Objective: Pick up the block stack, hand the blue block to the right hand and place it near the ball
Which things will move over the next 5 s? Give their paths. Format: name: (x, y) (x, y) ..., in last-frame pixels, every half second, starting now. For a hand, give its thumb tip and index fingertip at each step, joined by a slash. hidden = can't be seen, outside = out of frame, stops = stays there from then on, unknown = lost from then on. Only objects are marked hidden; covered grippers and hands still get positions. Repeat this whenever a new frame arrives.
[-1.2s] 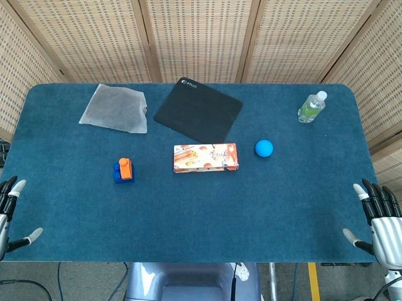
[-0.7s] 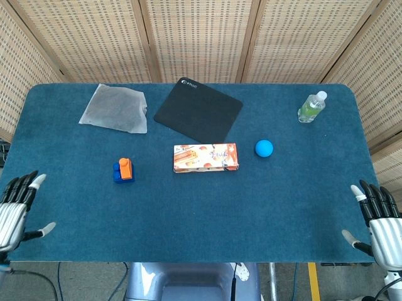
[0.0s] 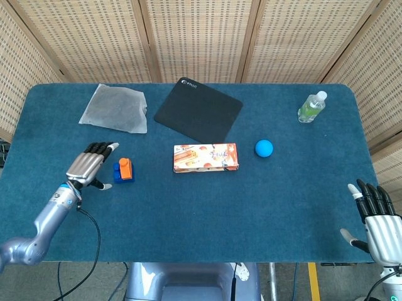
orange block: (126, 169) (126, 169) (127, 165) (120, 149) (133, 142) (171, 148) (185, 149) (190, 151) (193, 152) (161, 142) (122, 144)
blue block: (124, 172) (124, 172) (124, 169) (126, 156) (146, 149) (184, 155) (199, 156) (204, 158) (208, 159) (240, 154) (260, 166)
left hand: (111, 186)/(117, 144) (121, 182)/(127, 151) (131, 176)/(131, 154) (127, 160)/(123, 137) (138, 150)/(138, 130) (173, 153)/(176, 137) (187, 154)/(191, 139) (192, 156)/(196, 140) (195, 157)/(199, 142) (164, 147)/(164, 132) (129, 152)/(127, 136)
right hand: (342, 230)/(349, 185) (342, 228)/(350, 183) (342, 228)/(351, 182) (339, 229)/(345, 183) (305, 211)/(303, 166) (265, 190)/(259, 142) (236, 181)/(229, 134) (219, 178)/(213, 138) (207, 176)/(203, 147) (239, 168)/(236, 140) (264, 176)/(260, 143)

